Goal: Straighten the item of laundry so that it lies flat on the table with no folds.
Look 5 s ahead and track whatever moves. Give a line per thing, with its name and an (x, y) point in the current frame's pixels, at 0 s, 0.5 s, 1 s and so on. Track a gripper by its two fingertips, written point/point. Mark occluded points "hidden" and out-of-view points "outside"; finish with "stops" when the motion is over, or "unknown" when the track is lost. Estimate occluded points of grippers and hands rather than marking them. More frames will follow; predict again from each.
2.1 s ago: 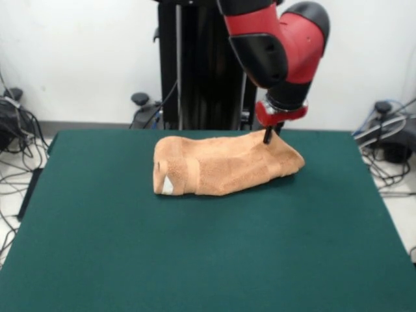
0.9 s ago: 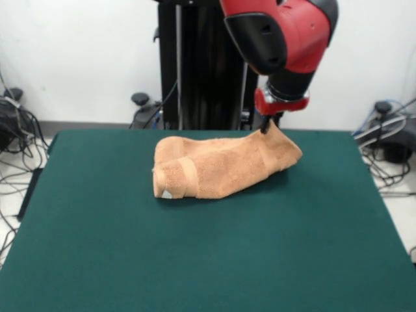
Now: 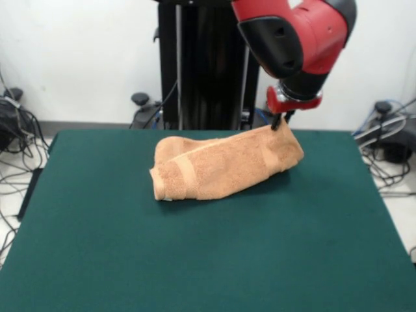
orange towel: (222, 162) (222, 163) (221, 163) (220, 165) (222, 167) (222, 168) (222, 168) (221, 174) (221, 176) (223, 176) (226, 177)
gripper: (280, 129)/(280, 129) (280, 129)/(280, 129) (282, 131)/(282, 131) (285, 132)/(285, 132) (289, 134)/(289, 134) (290, 136)/(290, 136) (290, 138)/(290, 138) (288, 145)/(288, 145) (289, 148)/(289, 148) (290, 146)/(290, 146) (292, 145)/(292, 145)

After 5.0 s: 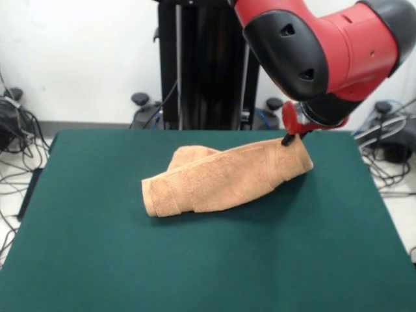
orange towel: (226, 177) (227, 176) (231, 176) (237, 176) (245, 189) (247, 192) stops
gripper: (292, 145)/(292, 145) (291, 143)/(291, 143) (296, 140)/(296, 140) (305, 138)/(305, 138) (314, 136)/(297, 140) (314, 136)/(296, 140) (309, 135)/(291, 140) (312, 156)/(294, 162) (306, 168)/(288, 174) (290, 157)/(275, 164) (291, 158)/(277, 165)

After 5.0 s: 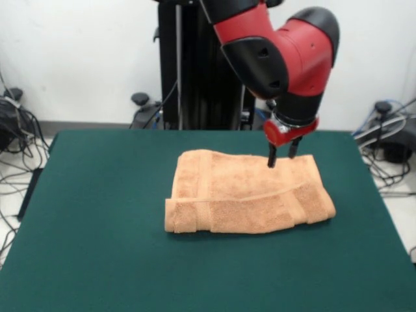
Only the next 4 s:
gripper: (290, 158)/(277, 165) (281, 160)/(268, 168) (273, 160)/(260, 168) (268, 165)/(256, 172) (264, 174)/(252, 181) stops

